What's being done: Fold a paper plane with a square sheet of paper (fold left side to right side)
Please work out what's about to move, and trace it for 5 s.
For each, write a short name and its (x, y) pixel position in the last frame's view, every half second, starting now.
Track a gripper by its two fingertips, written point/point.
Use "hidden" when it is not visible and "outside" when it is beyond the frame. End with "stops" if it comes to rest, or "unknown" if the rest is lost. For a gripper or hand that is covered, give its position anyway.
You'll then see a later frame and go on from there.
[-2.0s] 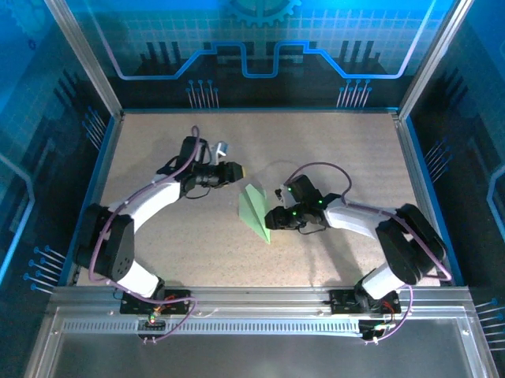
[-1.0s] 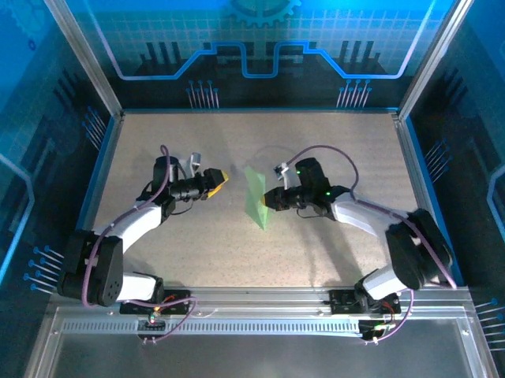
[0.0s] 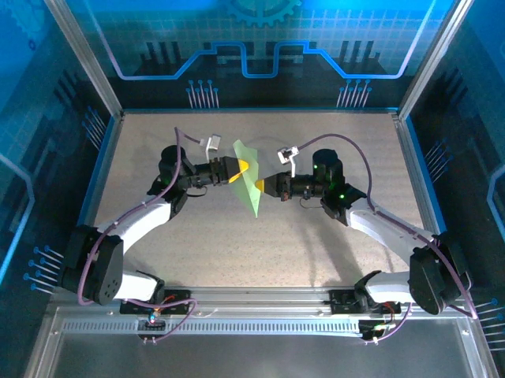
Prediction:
green folded paper: (246, 176) (248, 173) (250, 172) (251, 172) (252, 174) (259, 183) (267, 192) (276, 202) (281, 208) stops
robot's left gripper: (247, 168)/(248, 165) (249, 166)/(249, 166) (249, 164)/(249, 164) (251, 163)/(251, 163) (252, 164)/(252, 163) (213, 158)/(221, 155) (177, 166)/(202, 169) (170, 170)/(198, 175) (169, 171)/(197, 175) (170, 171)/(197, 175) (179, 174)/(205, 178)
robot's right gripper: (257, 184)/(257, 184) (259, 185)/(260, 185) (274, 191)/(281, 187) (259, 195)/(265, 192) (261, 185)/(262, 184) (274, 183)/(274, 183) (289, 197)/(290, 197) (283, 209)/(284, 208) (270, 221)/(281, 213) (266, 206)/(294, 198) (289, 204)/(316, 208)

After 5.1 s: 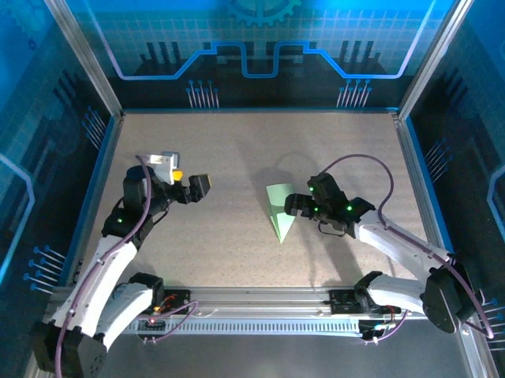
green folded paper: (282, 209) (282, 209) (282, 209) (282, 209) (274, 206) (262, 202) (262, 205) (263, 206) (264, 211) (266, 215) (267, 214)
robot's left gripper: (182, 173)/(207, 176) (227, 194)/(247, 193) (262, 206)/(279, 205) (271, 201)/(284, 200) (272, 198)/(272, 197) (253, 192)/(253, 192) (256, 194)/(256, 194) (255, 196)/(256, 196) (251, 196)/(256, 196) (230, 192)/(241, 194) (259, 225)/(272, 239)
robot's right gripper: (291, 204)/(317, 209) (293, 201)/(319, 207) (297, 206)/(322, 214) (300, 205)/(325, 212) (299, 204)/(322, 210) (276, 202)/(294, 203) (266, 197)/(276, 196) (271, 193)/(275, 193) (271, 193)/(271, 193) (274, 199)/(275, 199) (279, 203)/(279, 203)

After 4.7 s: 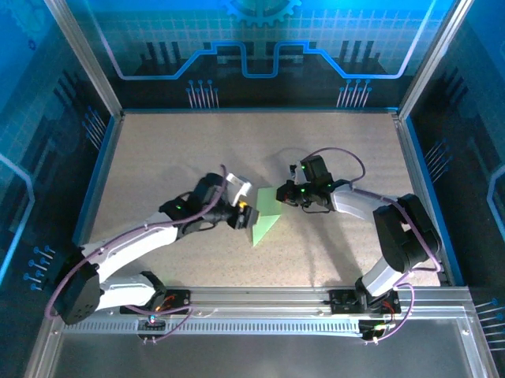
green folded paper: (267, 212) (267, 215) (267, 215) (267, 215) (267, 214) (268, 212) (267, 209) (266, 206) (273, 208) (279, 211) (277, 212)
robot's left gripper: (246, 206)/(258, 214) (264, 226)/(276, 242) (258, 226)/(269, 240) (261, 229)/(264, 234) (262, 230)/(262, 231) (258, 225)/(258, 225) (264, 220)/(265, 220) (264, 217)/(265, 216) (266, 222)/(267, 222) (267, 226)/(267, 226) (271, 226)/(271, 226)
robot's right gripper: (276, 197)/(277, 198) (279, 203)/(280, 203) (278, 202)/(278, 202) (277, 202)/(277, 202) (276, 201)/(278, 202) (290, 190)/(302, 197) (298, 201)/(311, 209) (289, 202)/(302, 209) (284, 189)/(297, 198) (285, 191)/(296, 201) (288, 197)/(293, 201)

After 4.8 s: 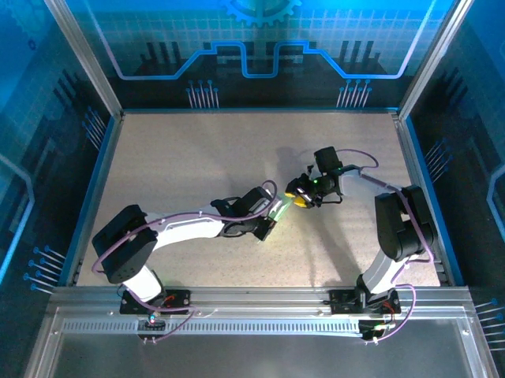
green folded paper: (277, 212) (277, 213) (276, 214) (276, 214) (275, 214) (275, 214) (274, 211) (273, 205) (273, 202) stops
robot's left gripper: (269, 225)/(270, 226) (271, 228)/(273, 230) (272, 227)/(280, 236) (271, 227)/(275, 231) (272, 227)/(276, 231) (274, 227)/(274, 228) (271, 218)/(271, 218) (274, 214)/(274, 213) (272, 209)/(273, 209) (269, 207)/(270, 207) (269, 206)/(270, 206)
robot's right gripper: (287, 195)/(294, 201) (290, 199)/(290, 199) (290, 199)/(290, 199) (290, 199)/(290, 199) (289, 201)/(290, 201) (288, 197)/(294, 202) (311, 192)/(322, 200) (301, 201)/(312, 208) (284, 197)/(294, 203) (276, 189)/(285, 195) (271, 188)/(279, 194)

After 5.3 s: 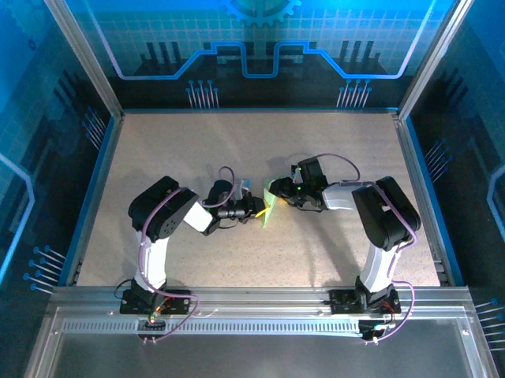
robot's left gripper: (268, 207)/(269, 206) (268, 207)/(269, 207) (268, 205)/(268, 205) (266, 206)/(267, 205) (266, 205)/(266, 204) (259, 205)/(262, 201) (260, 199)/(264, 194) (262, 199)/(263, 197) stops

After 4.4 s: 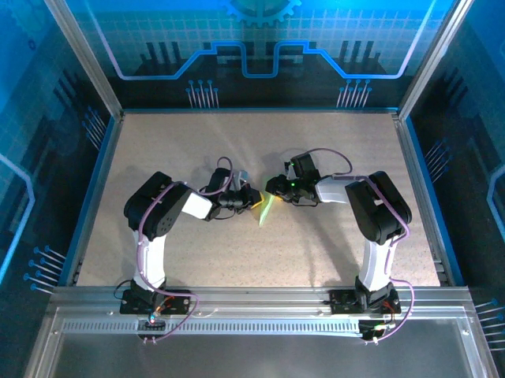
robot's left gripper: (263, 199)/(263, 199) (263, 200)/(263, 200) (263, 200)/(263, 200) (263, 200)/(263, 200) (263, 200)/(264, 200) (264, 200)/(264, 200) (264, 200)/(264, 200) (264, 201)/(264, 200) (263, 200)/(266, 199) (250, 190)/(252, 189) (271, 205)/(272, 204)
robot's right gripper: (266, 190)/(273, 194) (267, 190)/(273, 194) (267, 190)/(273, 194) (269, 190)/(275, 193) (273, 191)/(278, 194) (269, 185)/(273, 187) (272, 191)/(275, 193) (273, 195)/(277, 196) stops

